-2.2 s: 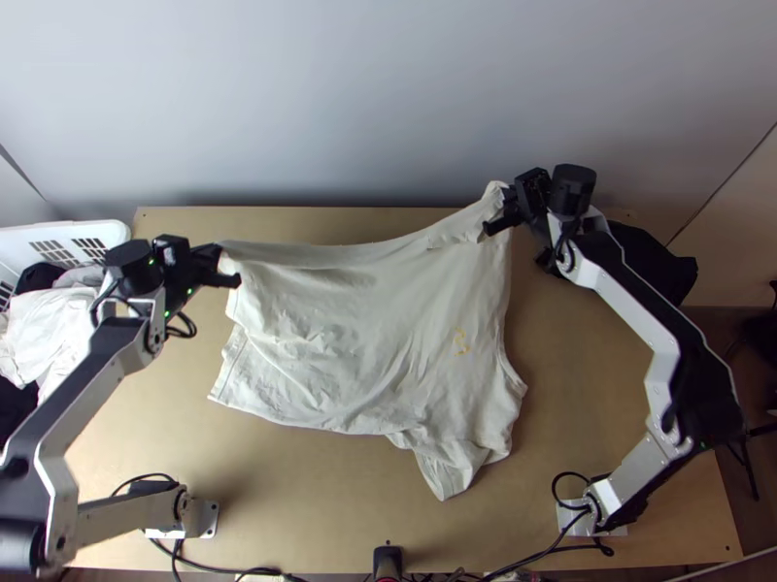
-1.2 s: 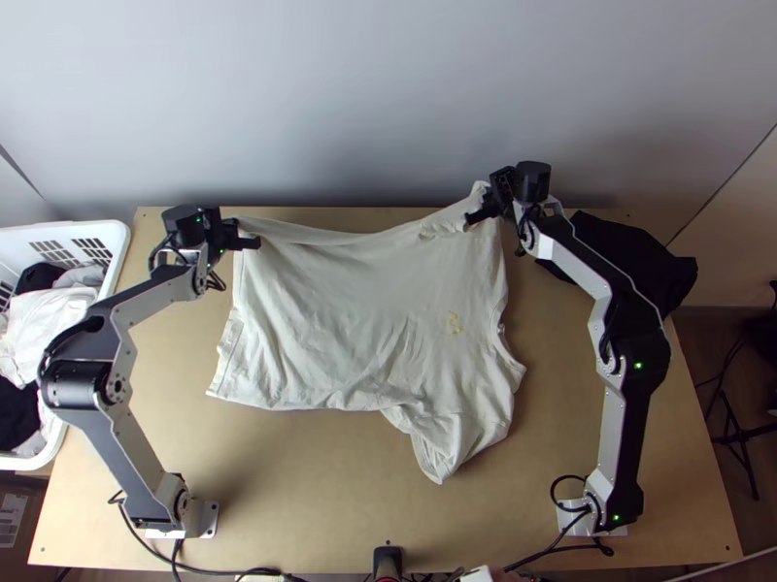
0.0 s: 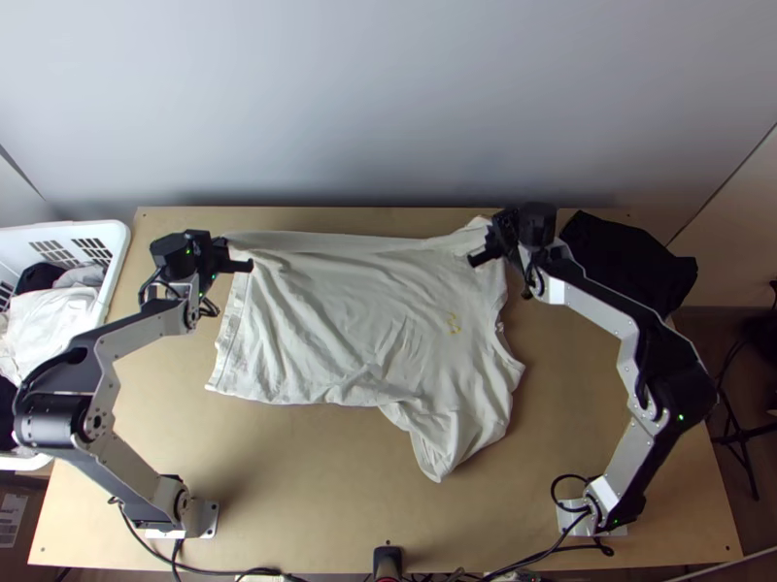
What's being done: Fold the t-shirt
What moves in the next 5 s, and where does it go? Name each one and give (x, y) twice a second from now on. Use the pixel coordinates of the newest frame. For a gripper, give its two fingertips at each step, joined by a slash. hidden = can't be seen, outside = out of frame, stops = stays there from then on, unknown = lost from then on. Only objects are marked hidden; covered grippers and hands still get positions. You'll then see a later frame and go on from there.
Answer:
cream t-shirt: (379, 327) (379, 338) (379, 345) (379, 348) stops
robot's left gripper: (224, 238)/(224, 238) (222, 261)/(222, 261) (221, 281)/(221, 281) (221, 301)/(221, 301) (222, 318)/(222, 318) (224, 330)/(224, 330) (199, 337)/(235, 342) (194, 372)/(231, 376) (207, 383)/(237, 386) (227, 386)/(230, 386) (226, 367)/(226, 367)
robot's right gripper: (489, 225)/(489, 225) (493, 249)/(494, 249) (501, 269)/(502, 269) (507, 296)/(508, 296) (507, 312)/(508, 312) (505, 325)/(509, 322) (496, 328)/(535, 304) (504, 342)/(544, 316) (502, 366)/(541, 337) (486, 422)/(513, 384) (474, 460)/(491, 416)

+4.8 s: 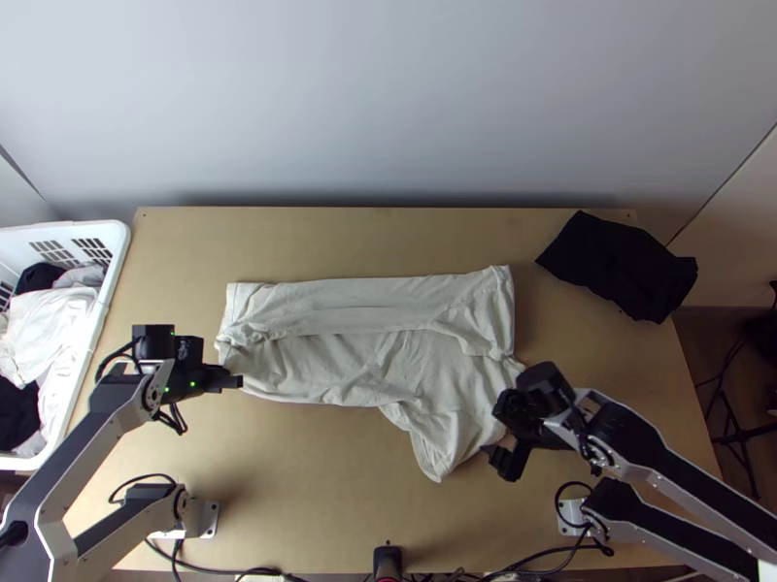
cream t-shirt: (381, 352) (383, 350) (384, 347) (382, 334) (380, 321) (379, 310) (378, 300) stops
robot's left gripper: (227, 375)/(228, 375) (223, 355)/(223, 355) (223, 347)/(223, 347) (220, 341)/(220, 341) (212, 338)/(212, 338) (206, 314)/(206, 314) (214, 286)/(214, 285) (225, 273)/(230, 272) (210, 286)/(245, 282) (216, 303)/(251, 301) (232, 307)/(260, 306)
robot's right gripper: (479, 450)/(499, 408) (466, 458)/(481, 418) (468, 436)/(469, 433) (467, 399)/(467, 399) (480, 329)/(480, 329) (488, 269)/(488, 269) (484, 254)/(484, 254) (488, 261)/(488, 261) (480, 268)/(511, 246) (444, 264)/(476, 237) (421, 298)/(450, 267)

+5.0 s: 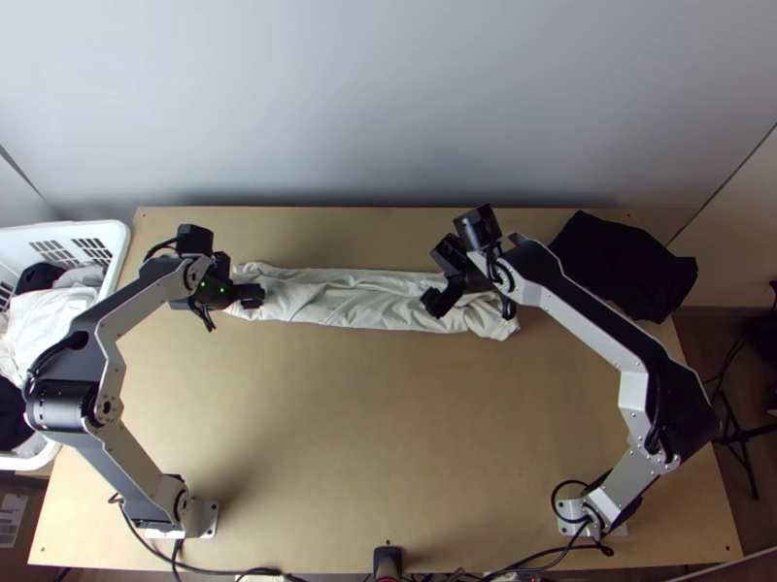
cream t-shirt: (376, 298) (381, 298) (393, 294) (404, 289) (426, 293) (442, 299) (447, 301) stops
robot's left gripper: (232, 307)/(260, 306) (252, 294)/(254, 293) (264, 262)/(266, 262) (307, 239)/(309, 240) (399, 264)/(400, 264) (461, 283)/(463, 284) (481, 296)/(494, 306) (414, 265)/(448, 284) (334, 264)/(371, 284) (276, 267)/(316, 284) (235, 279)/(277, 293)
robot's right gripper: (421, 298)/(450, 267) (416, 313)/(443, 284) (413, 333)/(438, 306) (429, 320)/(457, 292) (487, 309)/(524, 283) (519, 313)/(559, 292) (528, 325)/(569, 306) (496, 320)/(533, 297) (466, 338)/(495, 316) (441, 339)/(464, 304) (433, 340)/(450, 302)

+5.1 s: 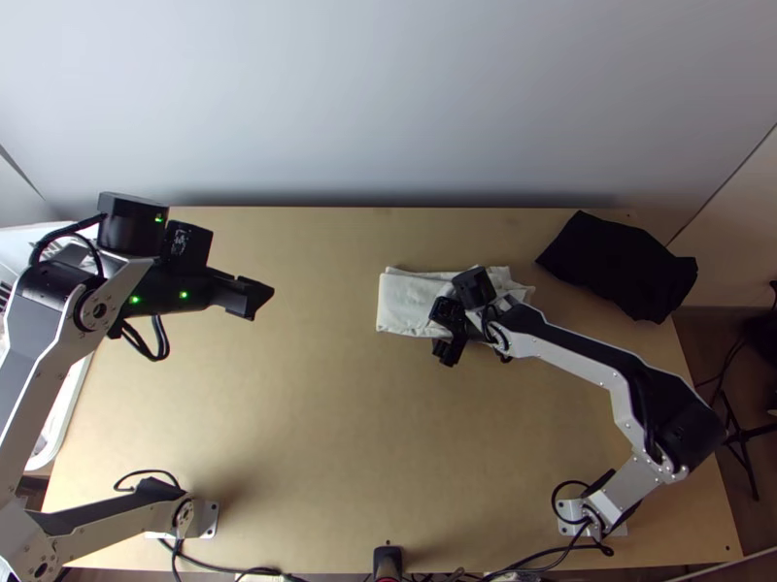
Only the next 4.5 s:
cream t-shirt: (453, 303) (457, 299) (487, 289) (541, 276) (596, 264) (637, 257) (623, 266) stops
robot's left gripper: (231, 281)/(274, 295) (226, 287)/(268, 300) (223, 293)/(265, 305) (223, 308)/(264, 318) (218, 316)/(258, 325) (188, 326)/(230, 332) (177, 325)/(220, 331) (176, 320)/(220, 330) (156, 348)/(204, 353) (163, 358)/(209, 361)
robot's right gripper: (433, 340)/(450, 302) (444, 322)/(446, 319) (478, 262)/(481, 260) (595, 204)/(599, 203) (719, 186)/(723, 187) (613, 230)/(616, 230) (574, 250)/(601, 254) (562, 248)/(603, 238) (540, 316)/(586, 307) (555, 343)/(603, 337)

